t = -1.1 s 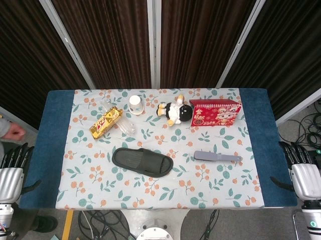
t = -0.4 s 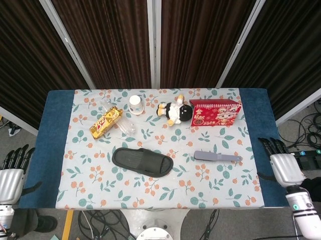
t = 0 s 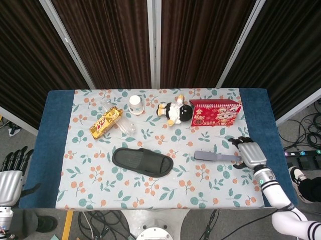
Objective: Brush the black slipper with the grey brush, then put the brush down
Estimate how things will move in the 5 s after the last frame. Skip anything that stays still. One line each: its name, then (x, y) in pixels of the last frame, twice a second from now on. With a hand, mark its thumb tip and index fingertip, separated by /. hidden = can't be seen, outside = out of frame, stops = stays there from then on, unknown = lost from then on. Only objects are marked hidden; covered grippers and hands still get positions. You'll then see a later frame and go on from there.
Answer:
grey brush: (217, 157) (217, 157) (217, 157) (216, 158) (215, 156) (210, 151) (203, 148) (194, 147) (189, 148) (183, 154) (174, 158)
left robot hand: (40, 184)/(33, 149) (41, 184)/(34, 149) (39, 185)/(32, 151) (38, 185)/(30, 151) (38, 184)/(29, 151) (49, 178)/(42, 144) (86, 169)/(90, 137) (119, 169)/(135, 142) (126, 170)/(143, 146) (126, 167)/(142, 148) (127, 166)/(144, 149)
right robot hand: (233, 166)/(228, 140) (228, 167)/(225, 153) (226, 169)/(223, 155) (222, 170)/(220, 155) (218, 165)/(217, 154) (214, 156)/(213, 149) (209, 153)/(208, 145) (201, 151)/(200, 143) (196, 152)/(194, 145) (190, 158)/(187, 150) (180, 161)/(177, 154)

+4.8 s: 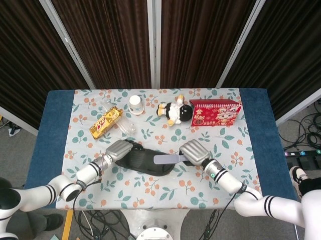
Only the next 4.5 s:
grey brush: (177, 158) (169, 157) (171, 160) (168, 159) (170, 155) (172, 163) (185, 156) (197, 151) (199, 148) (200, 143)
left robot hand: (126, 166)/(143, 149) (128, 166)/(145, 149) (129, 166)/(146, 149) (129, 166)/(146, 149) (129, 166)/(146, 149) (129, 166)/(146, 149) (131, 165)/(148, 143) (123, 159)/(135, 132) (81, 156)/(83, 125) (41, 168)/(34, 136)
right robot hand: (184, 161)/(180, 155) (175, 160)/(172, 153) (178, 164)/(173, 156) (175, 163)/(170, 155) (176, 159)/(172, 151) (179, 165)/(173, 158) (191, 160)/(187, 152) (203, 154)/(199, 147) (216, 156)/(206, 134) (253, 162)/(250, 134)

